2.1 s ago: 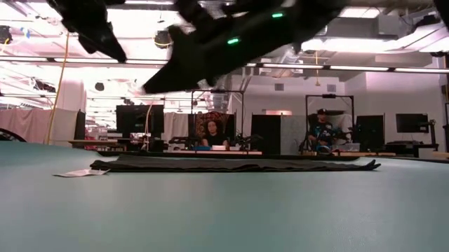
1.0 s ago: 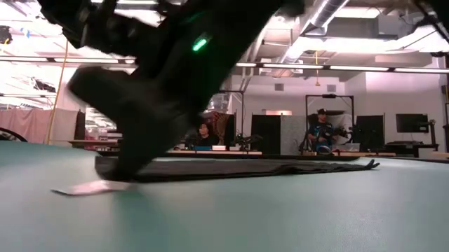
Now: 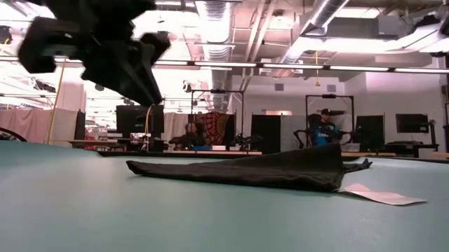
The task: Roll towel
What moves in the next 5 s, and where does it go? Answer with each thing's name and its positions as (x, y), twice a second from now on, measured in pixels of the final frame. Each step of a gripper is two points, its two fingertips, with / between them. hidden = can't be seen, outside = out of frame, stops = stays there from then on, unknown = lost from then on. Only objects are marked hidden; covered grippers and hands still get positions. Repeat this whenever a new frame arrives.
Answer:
dark towel with white tag: (258, 171) (258, 171) (256, 179) (253, 181) stops
left gripper: (156, 105)/(161, 101) (146, 159)/(153, 157) (108, 175)/(117, 172) (96, 169)/(106, 164) (97, 168)/(107, 163) (114, 164)/(123, 159) (119, 158)/(128, 153) (123, 155)/(132, 150) (195, 102)/(199, 99) (232, 120)/(235, 117) (253, 137)/(257, 135)
right gripper: outside outside (376, 49)/(371, 45) (285, 116)/(279, 115) (267, 159)/(263, 157) (247, 158)/(243, 157) (250, 159)/(246, 158) (238, 153)/(234, 151) (260, 67)/(256, 64) outside outside

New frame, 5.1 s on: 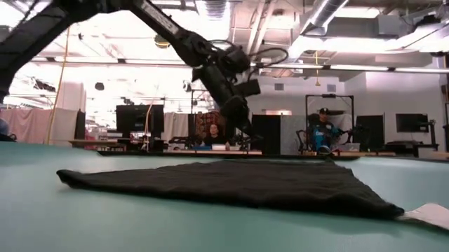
dark towel with white tag: (253, 181) (253, 181) (253, 181) (253, 181) (245, 181) (226, 182) (208, 182) (197, 182) stops
left gripper: (257, 141)/(261, 139) (240, 145)/(244, 144) (230, 145)/(234, 144) (225, 155)/(230, 153) (214, 158)/(219, 157) (191, 143)/(196, 142) (168, 128)/(173, 126) (157, 131)/(162, 129) (163, 160)/(168, 159) (184, 122)/(188, 120) (99, 60)/(106, 57)
right gripper: outside outside (177, 18)/(166, 15) outside outside outside outside (325, 18)/(320, 14) (323, 21)/(318, 17) (307, 24)/(302, 20) (330, 33)/(318, 27)

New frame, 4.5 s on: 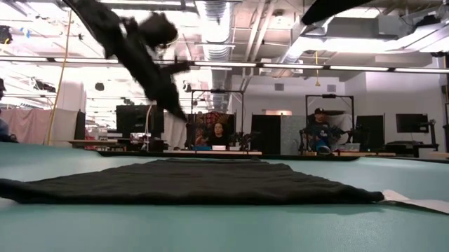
dark towel with white tag: (200, 181) (200, 181) (200, 181) (200, 181) (200, 181) (199, 182) (199, 181) (199, 179) (202, 168) (210, 166) (217, 169)
left gripper: (184, 122)/(188, 120) (99, 60)/(106, 57) (31, 51)/(56, 47) (3, 108)/(53, 99) (0, 148)/(47, 131) (0, 193)/(35, 169) (6, 195)/(34, 178) (28, 188)/(41, 180) (57, 160)/(66, 154) (80, 156)/(89, 150) (105, 160)/(113, 155)
right gripper: (307, 24)/(302, 20) (330, 33)/(318, 27) (354, 47)/(325, 49) (365, 91)/(313, 97) (358, 156)/(302, 143) (353, 206)/(300, 182) (341, 201)/(305, 183) (322, 191)/(311, 179) (321, 155)/(316, 146) (314, 148)/(309, 141) (303, 158)/(298, 153)

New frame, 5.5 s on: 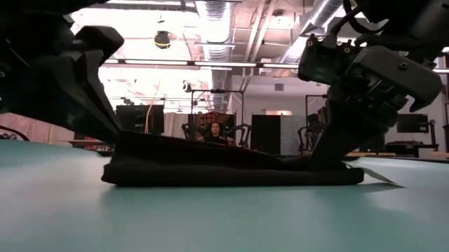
dark towel with white tag: (224, 167) (230, 172) (231, 172) (229, 172) (226, 172) (223, 173) (219, 173) (214, 174) (212, 174) stops
left gripper: (116, 143)/(123, 135) (127, 119)/(133, 113) (142, 156)/(149, 152) (144, 171)/(152, 167) (138, 172)/(146, 168) (132, 173)/(140, 168) (125, 173)/(135, 168) (118, 173)/(128, 168) stops
right gripper: (313, 169)/(308, 165) (313, 169)/(308, 165) (310, 169)/(305, 165) (308, 169)/(303, 164) (306, 168)/(300, 164) (304, 168)/(297, 164) (321, 159)/(298, 149) (349, 143)/(298, 125) (342, 169)/(298, 143) (340, 183)/(303, 161) (332, 184)/(302, 167)

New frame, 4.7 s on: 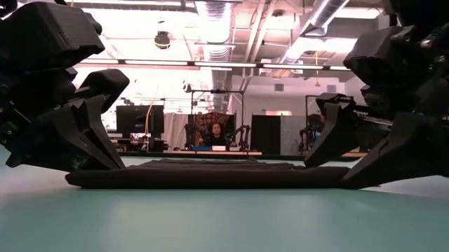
dark towel with white tag: (210, 174) (209, 174) (209, 171) (212, 169) (206, 162) (194, 154) (196, 153) (210, 158) (207, 156) (200, 157) (212, 160)
left gripper: (115, 173)/(126, 168) (115, 173)/(126, 168) (107, 166)/(117, 161) (112, 166)/(120, 160) (114, 158)/(123, 153) (111, 149)/(122, 143) (105, 157)/(116, 152) (103, 166)/(112, 160) (122, 101)/(128, 96) (123, 84)/(130, 77) (119, 82)/(126, 76)
right gripper: (342, 184)/(306, 165) (325, 183)/(300, 169) (317, 172)/(306, 161) (313, 168)/(308, 159) (298, 156)/(294, 150) (282, 138)/(277, 134) (278, 136)/(274, 131) (282, 151)/(278, 147) (282, 153)/(278, 148) (285, 144)/(281, 140) (289, 156)/(284, 151)

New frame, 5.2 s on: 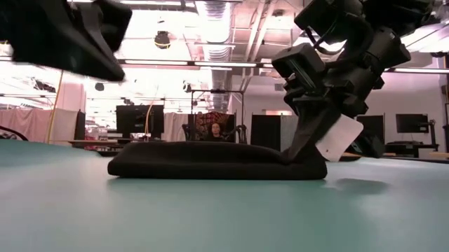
dark towel with white tag: (216, 162) (218, 163) (224, 163) (240, 160) (249, 163) (250, 163) (253, 163) (246, 164) (227, 167) (208, 170) (206, 170)
left gripper: (118, 81)/(125, 75) (130, 130)/(138, 125) (141, 170)/(148, 165) (144, 168)/(152, 163) (156, 153)/(163, 147) (178, 162)/(185, 157) (184, 172)/(193, 167) (175, 171)/(183, 167) (151, 171)/(159, 166) (128, 170)/(135, 165) (132, 99)/(138, 94)
right gripper: (290, 160)/(285, 156) (287, 156)/(282, 152) (290, 150)/(286, 146) (312, 143)/(308, 139) (311, 152)/(306, 148) (315, 153)/(311, 149) (327, 153)/(322, 149) (332, 158)/(327, 153) (314, 163)/(308, 159) (295, 169)/(288, 165) (291, 157)/(286, 152)

